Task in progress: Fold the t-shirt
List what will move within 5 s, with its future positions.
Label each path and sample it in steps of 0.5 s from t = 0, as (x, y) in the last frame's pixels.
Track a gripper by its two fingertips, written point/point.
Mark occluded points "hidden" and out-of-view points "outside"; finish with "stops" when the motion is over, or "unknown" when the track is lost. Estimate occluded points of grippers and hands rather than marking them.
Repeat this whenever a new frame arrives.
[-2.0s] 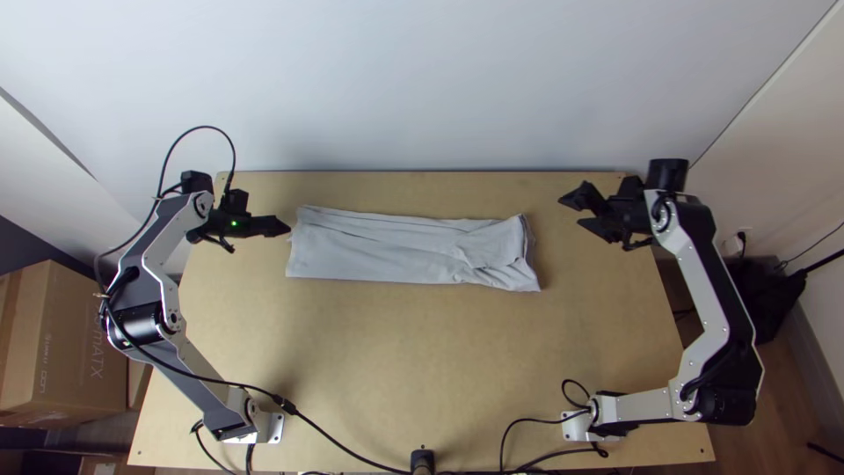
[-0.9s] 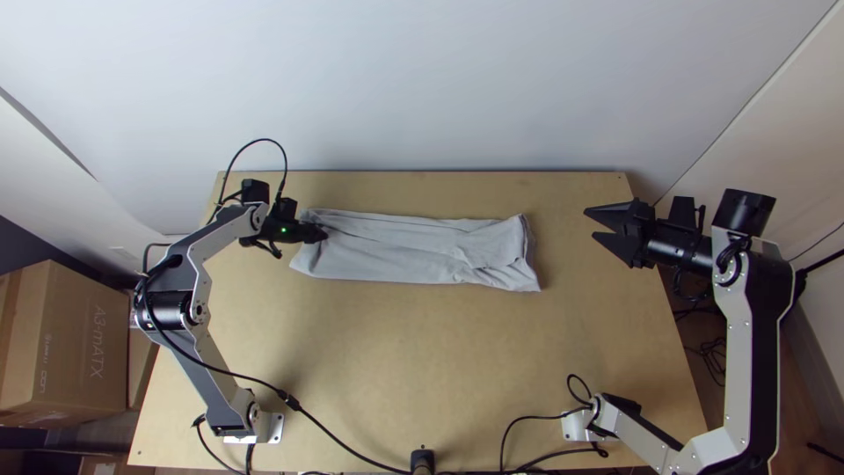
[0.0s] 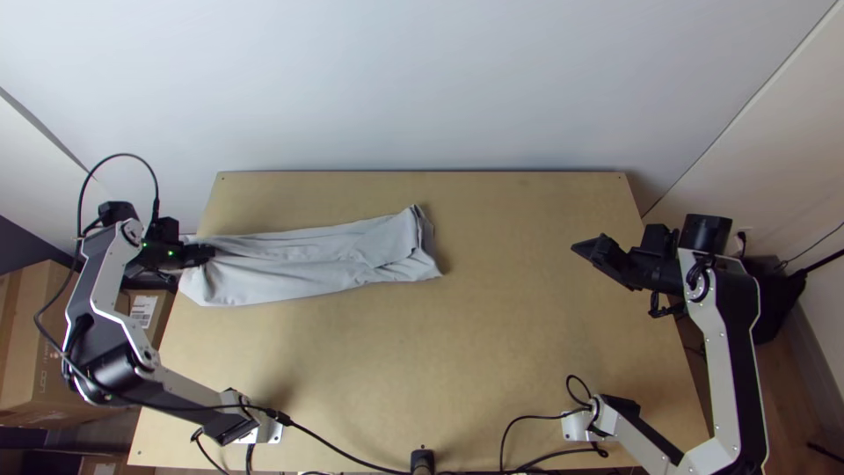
light grey t-shirt: (314, 260) (340, 257) (365, 255) (369, 253) (372, 252) (372, 252) (378, 252) (384, 253) (390, 253) (406, 251) (406, 251)
robot's left gripper: (193, 258)/(225, 254) (250, 225)/(288, 238) (337, 219)/(368, 238) (380, 220)/(408, 242) (406, 187)/(442, 207) (271, 146)/(319, 151) (214, 180)/(260, 176) (187, 182)/(233, 177) (202, 173)/(248, 171) (204, 173)/(250, 171) (206, 166)/(252, 165)
robot's right gripper: (569, 244)/(594, 262) (570, 242)/(596, 258) (564, 260)/(591, 275) (555, 276)/(581, 289) (520, 285)/(550, 292) (438, 236)/(475, 232) (373, 249)/(409, 249) (375, 256)/(408, 258) (408, 236)/(442, 242) (455, 221)/(489, 229) (437, 213)/(467, 214)

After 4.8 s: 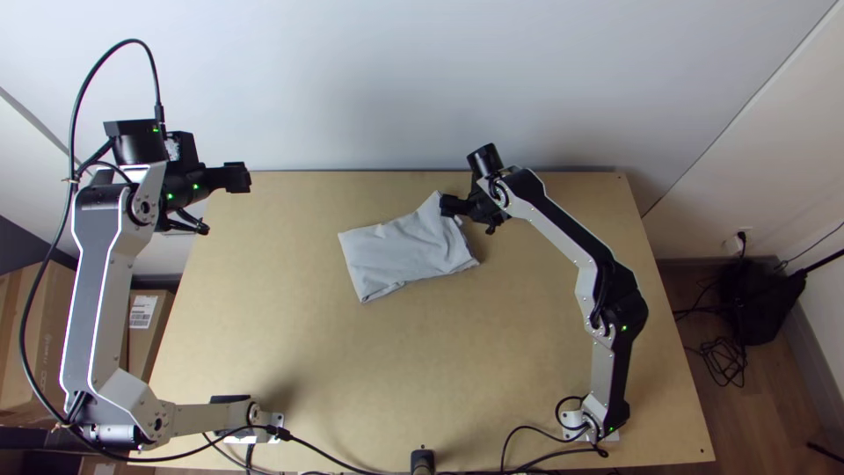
light grey t-shirt: (406, 251) (406, 251) (422, 246) (452, 236) (542, 215) (587, 213) stops
robot's left gripper: (206, 172)/(251, 170) (200, 160)/(246, 158) (199, 155)/(245, 153) (203, 154)/(249, 153) (203, 155)/(249, 153) (201, 154)/(248, 152) (161, 129)/(215, 126) (8, 177)/(79, 154) (53, 276)/(122, 257) (156, 284)/(208, 271) (207, 282)/(249, 276)
robot's right gripper: (444, 211)/(477, 217) (435, 220)/(463, 217) (434, 227)/(454, 239) (479, 213)/(496, 230) (577, 196)/(591, 218) (632, 209)/(646, 235) (742, 142)/(786, 165) outside (786, 244)/outside (676, 270)/(730, 280) (633, 274)/(668, 289)

